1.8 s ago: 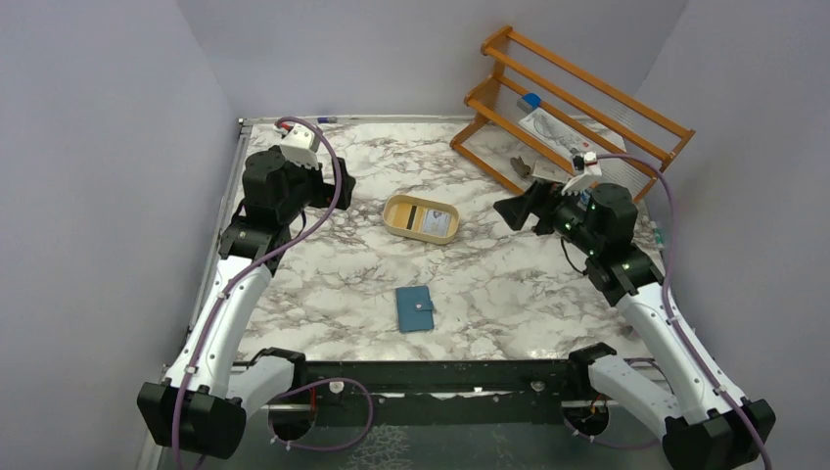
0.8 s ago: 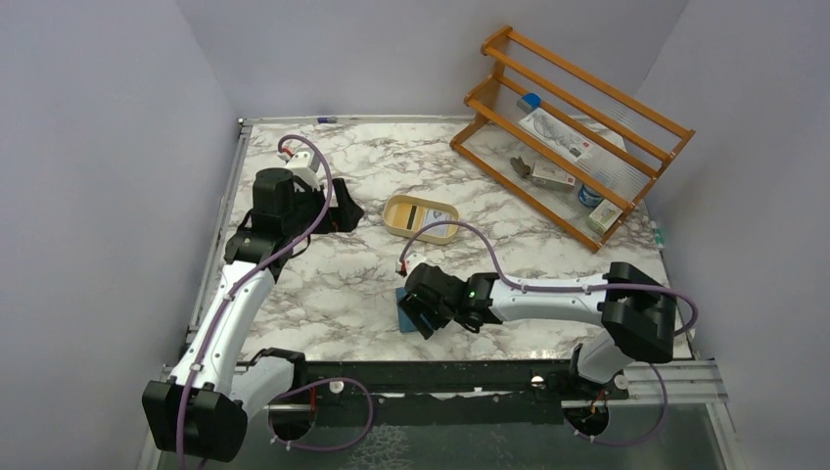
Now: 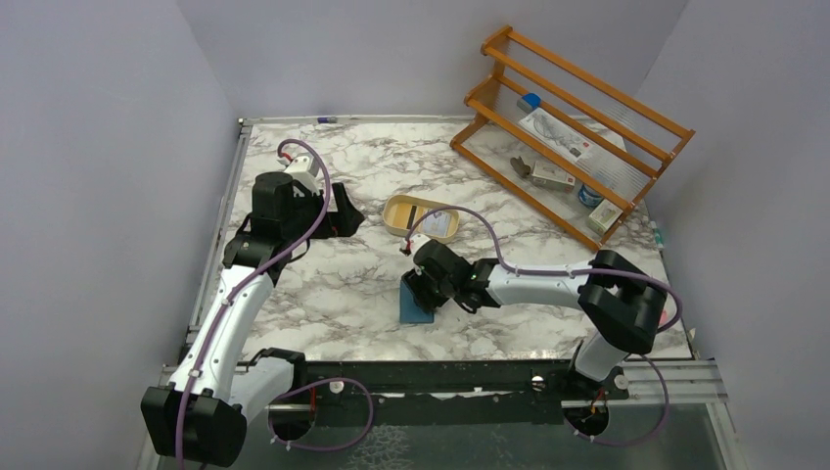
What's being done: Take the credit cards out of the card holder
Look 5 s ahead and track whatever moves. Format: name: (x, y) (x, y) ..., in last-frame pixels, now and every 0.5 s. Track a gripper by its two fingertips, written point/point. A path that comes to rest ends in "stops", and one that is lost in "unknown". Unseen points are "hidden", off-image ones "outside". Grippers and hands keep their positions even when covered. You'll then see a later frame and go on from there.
blue card holder: (416, 302) (412, 302) (415, 291) (413, 283) (409, 267) (409, 265) (407, 258) (410, 253) (414, 251) (409, 241) (407, 237)
robot's left gripper: (328, 216)/(362, 215) (339, 237)/(369, 234) (374, 284)/(396, 275) (383, 268)/(402, 254) (394, 245)/(408, 228) (402, 241)/(409, 228) (404, 255)/(410, 242) (407, 249)/(407, 249) (409, 245)/(410, 245) (402, 236)/(402, 236) (404, 234)/(405, 233)
robot's right gripper: (416, 301)/(430, 289) (416, 300)/(416, 299) (421, 291)/(421, 290) (416, 280)/(416, 280) (415, 263)/(415, 263) (415, 265)/(415, 265) (411, 254)/(411, 254) (416, 248)/(416, 248) (448, 246)/(449, 245) (437, 248)/(458, 238) (425, 242)/(438, 239)

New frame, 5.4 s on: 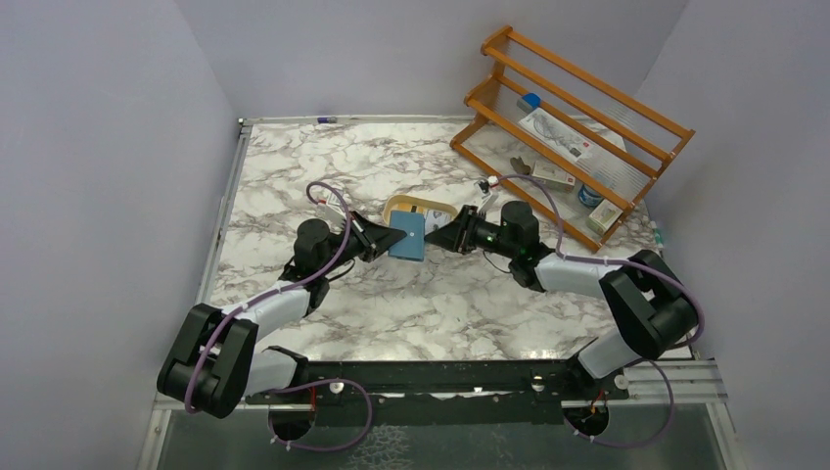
blue card holder: (407, 236) (408, 240) (414, 255) (430, 283) (435, 282) (439, 279) (437, 277) (440, 272) stops
robot's left gripper: (405, 232)/(405, 232) (405, 232)/(405, 232) (400, 254)/(407, 245) (405, 279)/(417, 267) (412, 288)/(425, 278) (417, 287)/(430, 279) (427, 288)/(441, 280) (434, 285)/(448, 278) stops
robot's right gripper: (426, 237)/(429, 237) (426, 238)/(426, 238) (436, 249)/(436, 249) (442, 262)/(442, 262) (468, 263)/(468, 263) (459, 283)/(477, 283) (450, 279)/(468, 275) (440, 295)/(462, 279) (446, 288)/(468, 274) (453, 279)/(456, 277) (454, 276)/(454, 276)

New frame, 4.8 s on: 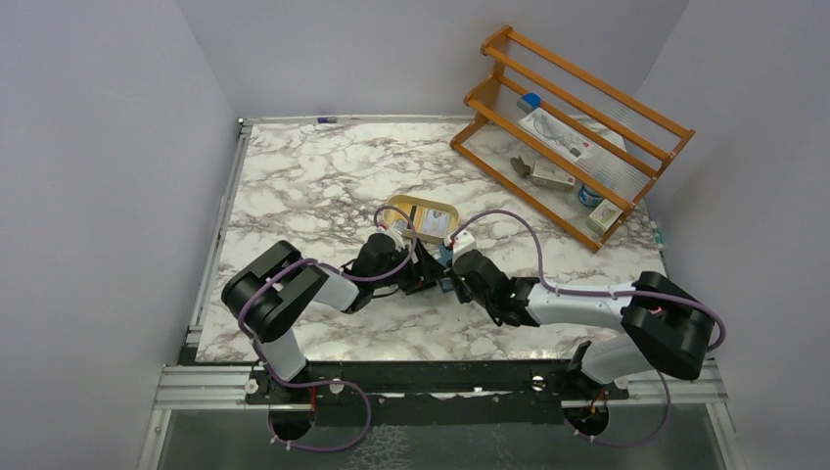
robot's left gripper: (437, 281)/(451, 273) (424, 281)/(438, 272) (401, 267)/(418, 261) (397, 272)/(410, 265) (406, 274)/(415, 264) (419, 283)/(428, 274) (419, 287)/(423, 284) (425, 287)/(429, 284) (422, 290)/(424, 288) stops
robot's right gripper: (454, 277)/(454, 277) (458, 271)/(458, 271) (456, 279)/(456, 279) (449, 277)/(450, 277) (465, 285)/(465, 285) stops

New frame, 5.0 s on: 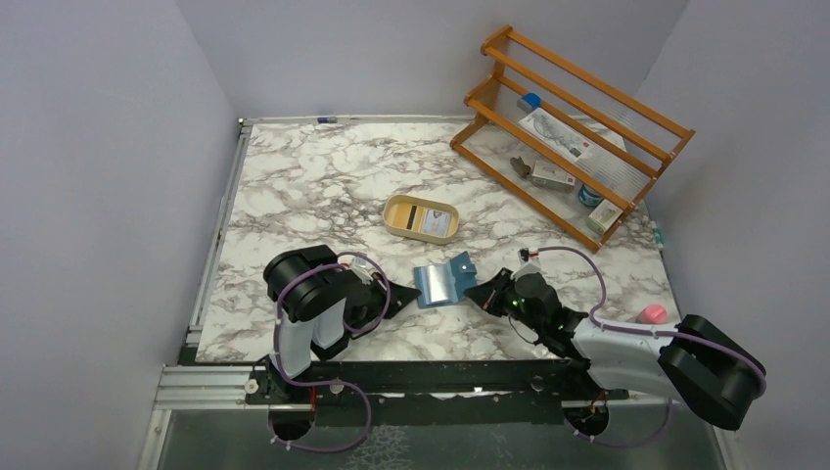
robot's left gripper: (420, 289)/(420, 289) (427, 270)/(427, 270) (427, 270)/(427, 270) (423, 274)/(423, 274) (426, 274)/(426, 274) (425, 274)/(425, 274) (423, 276)/(423, 276) (422, 279)/(422, 279) stops
robot's right gripper: (467, 290)/(467, 290) (464, 289)/(472, 291) (453, 289)/(478, 293) (448, 265)/(476, 259) (432, 269)/(460, 261) (428, 268)/(454, 259) (430, 270)/(455, 260) (433, 273)/(463, 264) (434, 270)/(466, 265) (435, 267)/(468, 268) (443, 268)/(477, 271)

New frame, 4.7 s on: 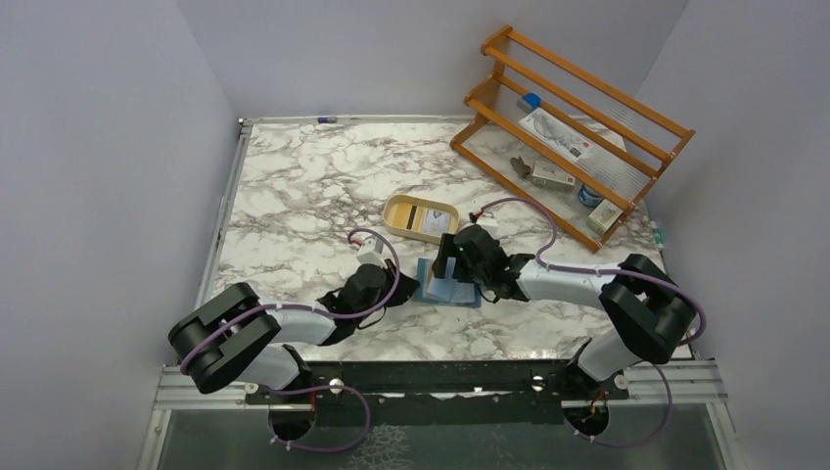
blue card holder: (447, 284) (445, 287) (439, 284) (435, 280) (428, 280) (424, 282) stops
gold credit card: (432, 279) (433, 284) (427, 281) (423, 277) (417, 278) (411, 280) stops
robot's left gripper: (417, 280)/(417, 280) (414, 282)/(414, 282) (405, 280)/(405, 280) (403, 277)/(403, 277) (397, 277)/(397, 277) (390, 285)/(390, 285) stops
robot's right gripper: (438, 266)/(471, 270) (451, 271)/(486, 272) (476, 275)/(513, 270) (432, 247)/(464, 238) (410, 278)/(435, 272) (403, 281)/(421, 281) (400, 284)/(416, 287) (396, 283)/(408, 288) stops

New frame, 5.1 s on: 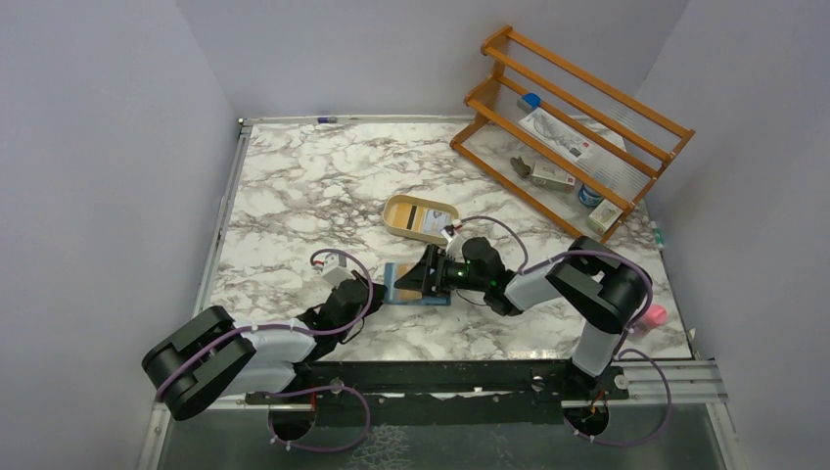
gold credit card: (409, 282) (414, 281) (418, 281) (422, 282) (436, 276) (441, 251) (423, 225) (407, 207) (404, 211) (406, 217) (407, 219)
robot's right gripper: (396, 285)/(409, 290) (408, 295)/(412, 296) (413, 297)/(415, 297) (418, 298)/(418, 298) (433, 295)/(433, 295) (437, 271)/(437, 271) (421, 228)/(421, 228) (406, 227)/(406, 227) (396, 225)/(406, 223) (404, 211)/(423, 207) (390, 273)/(412, 262)

